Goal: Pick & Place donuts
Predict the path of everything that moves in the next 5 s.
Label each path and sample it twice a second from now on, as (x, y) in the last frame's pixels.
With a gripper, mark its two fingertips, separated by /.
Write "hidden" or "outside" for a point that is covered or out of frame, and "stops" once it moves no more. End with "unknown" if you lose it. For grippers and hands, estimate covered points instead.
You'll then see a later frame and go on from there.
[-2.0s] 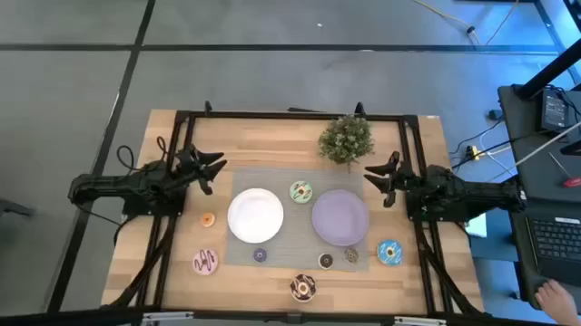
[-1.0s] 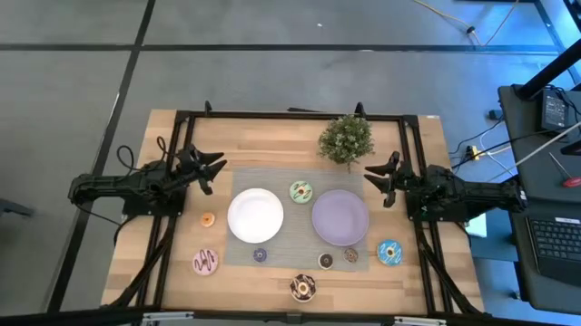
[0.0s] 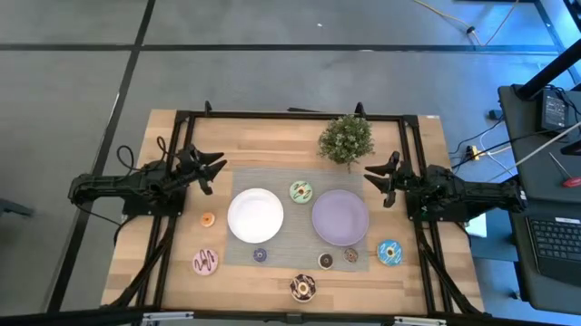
robot's right gripper: (364, 175)/(365, 168) (364, 175)/(365, 168) (364, 175)/(365, 168) (364, 175)/(365, 168) (366, 171)/(365, 169) (366, 169)/(365, 167) (380, 163)/(374, 155) (371, 169)/(374, 161) (383, 219)/(400, 214) (390, 247)/(409, 243) (392, 248)/(411, 246)

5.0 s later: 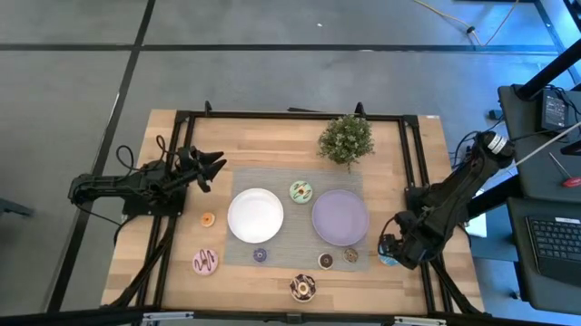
blue frosted donut: (389, 252) (389, 252) (390, 252) (392, 254) (382, 246) (364, 230) (354, 221) stops
robot's right gripper: (392, 248)/(411, 246) (392, 251)/(410, 248) (390, 255)/(404, 253) (393, 259)/(400, 257) (364, 232)/(370, 229) (351, 208)/(356, 204) (356, 219)/(361, 215) (357, 223)/(366, 214) (352, 222)/(361, 213) (339, 214)/(345, 202) (344, 201)/(349, 192)

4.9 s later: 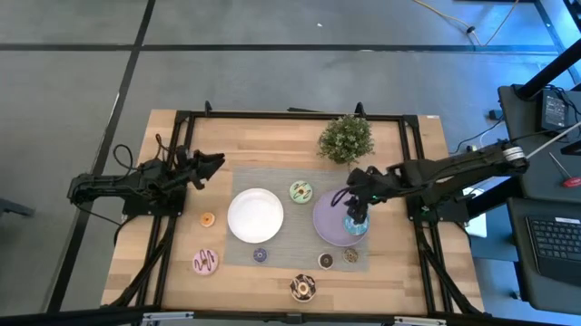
small orange donut: (208, 219) (208, 219) (208, 219) (208, 219) (208, 219) (208, 220) (207, 220) (208, 219) (210, 216) (222, 210) hidden
robot's left gripper: (225, 155)/(225, 160) (219, 161)/(224, 167) (200, 205)/(208, 209) (198, 212)/(206, 216) (200, 215)/(208, 219) (202, 216)/(208, 219) (203, 217)/(207, 219) (205, 215)/(208, 217) (207, 216)/(208, 216) (224, 204)/(224, 204) (246, 200)/(246, 200)
robot's right gripper: (344, 204)/(350, 194) (341, 193)/(345, 186) stops

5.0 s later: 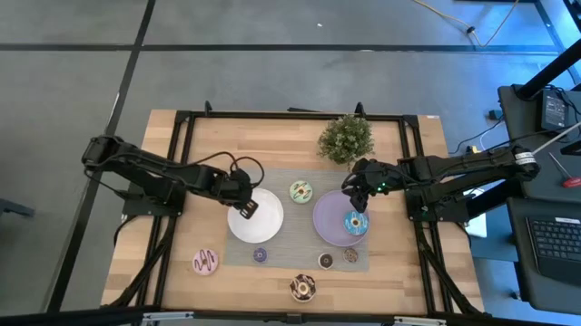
robot's left gripper: (246, 200)/(246, 200) (246, 203)/(246, 203) (246, 203)/(247, 204) (238, 202)/(244, 207) (233, 193)/(239, 198) (241, 172)/(248, 176) (246, 171)/(252, 176) (267, 168)/(271, 173) (293, 167)/(297, 171) (302, 179)/(305, 183) (301, 180)/(304, 184)
robot's right gripper: (342, 192)/(347, 184) (342, 192)/(347, 184) (342, 192)/(347, 184) (342, 192)/(347, 185) (342, 192)/(346, 184) (341, 192)/(345, 184) (338, 195)/(340, 187) (333, 186)/(336, 178) (335, 190)/(337, 182) stops

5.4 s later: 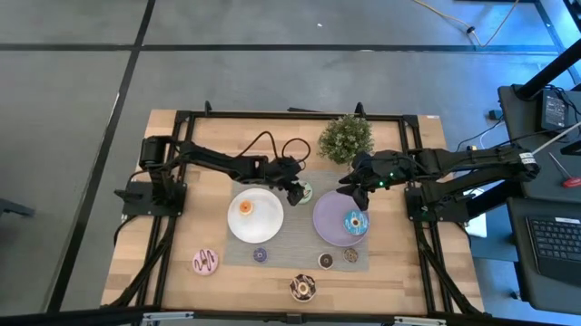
green frosted donut: (300, 191) (300, 191) (300, 191) (301, 191) (302, 191) (305, 189) (311, 175) (314, 169) stops
robot's left gripper: (299, 180)/(305, 189) (293, 182)/(300, 190) (292, 182)/(300, 190) (293, 187)/(300, 194) (296, 188)/(300, 193) (299, 187)/(302, 190) (307, 164)/(309, 167) (309, 161)/(311, 164) (309, 161)/(311, 164) (309, 160)/(312, 165) (307, 160)/(312, 169)
robot's right gripper: (337, 191)/(339, 183) (337, 191)/(339, 183) (337, 191)/(339, 183) (336, 191)/(339, 183) (336, 191)/(339, 183) (337, 196)/(340, 189) (328, 180)/(338, 171) (315, 175)/(325, 169) (317, 176)/(324, 171) stops

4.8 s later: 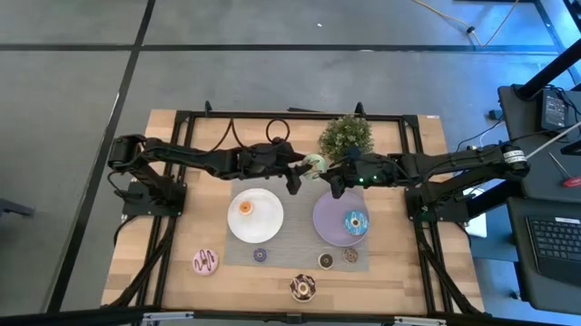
green frosted donut: (314, 167) (315, 166) (324, 179) (333, 193) (341, 206) (342, 207) (343, 206) stops
robot's left gripper: (308, 158)/(312, 166) (301, 158)/(305, 167) (285, 148)/(290, 157) (285, 149)/(290, 158) (286, 150)/(291, 159) (286, 150)/(291, 159) (286, 150)/(291, 159) (286, 152)/(291, 161) (285, 155)/(289, 164) (267, 193)/(269, 202) (254, 231)/(252, 241)
robot's right gripper: (320, 175)/(323, 173) (321, 174)/(323, 171) (334, 204)/(336, 201) (341, 205)/(344, 201) (344, 209)/(346, 206) (346, 209)/(348, 206) (346, 209)/(351, 203) (351, 200)/(357, 193) (348, 217)/(351, 209) (344, 208)/(348, 200) (343, 194)/(347, 185)

